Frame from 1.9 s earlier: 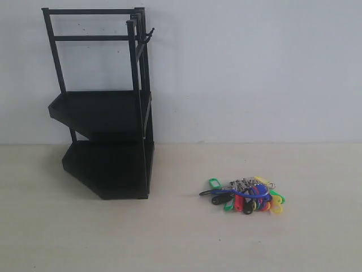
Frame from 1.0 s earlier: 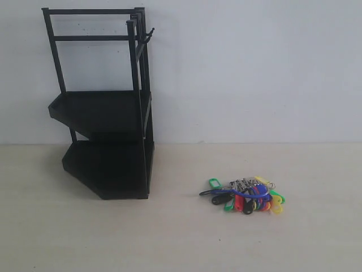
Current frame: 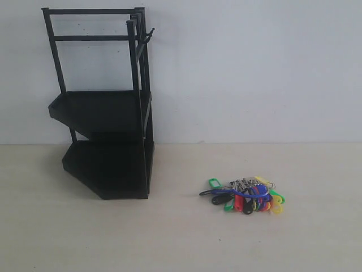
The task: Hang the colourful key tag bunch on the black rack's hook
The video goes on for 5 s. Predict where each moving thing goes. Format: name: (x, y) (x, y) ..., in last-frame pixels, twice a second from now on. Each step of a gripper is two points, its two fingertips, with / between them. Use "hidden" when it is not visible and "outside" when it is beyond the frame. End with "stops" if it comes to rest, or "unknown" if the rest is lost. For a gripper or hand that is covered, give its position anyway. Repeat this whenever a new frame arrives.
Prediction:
colourful key tag bunch: (245, 196) (245, 196) (245, 196) (245, 196) (245, 196) (246, 196) (247, 197) (243, 169) (251, 112) (228, 76) (210, 78)
robot's right gripper: outside (336, 109)/(336, 109) (259, 192)/(259, 192) (256, 175)/(256, 175) (258, 187)/(258, 187) (247, 184)/(249, 170) (244, 209)/(246, 192) (245, 171)/(246, 169) (260, 62)/(262, 62) (266, 41)/(268, 40) (249, 31)/(251, 31)

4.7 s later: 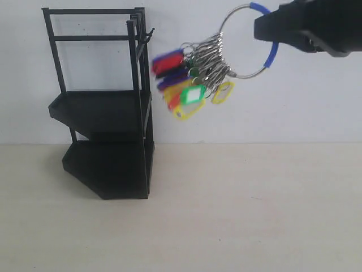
colourful key tag bunch: (208, 69) (212, 83) (216, 95) (201, 93) (168, 78) (160, 71) (153, 64) (149, 74) (150, 86) hidden (150, 88)
robot's right gripper: (260, 26)/(262, 26) (252, 28)/(254, 28) (228, 65)/(230, 65) (194, 65)/(195, 64) (187, 28)/(189, 27) (170, 38)/(172, 38) (156, 25)/(158, 25) (146, 37)/(148, 37) (138, 38)/(163, 34) (189, 54)/(189, 54) (146, 86)/(146, 86)

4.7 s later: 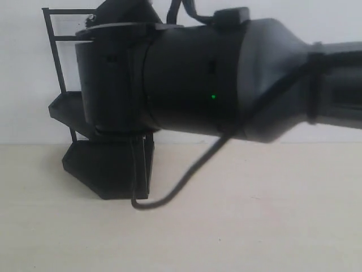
robot's right gripper: (188, 60)/(189, 60) (152, 78)/(153, 78) outside outside outside outside outside outside outside stops

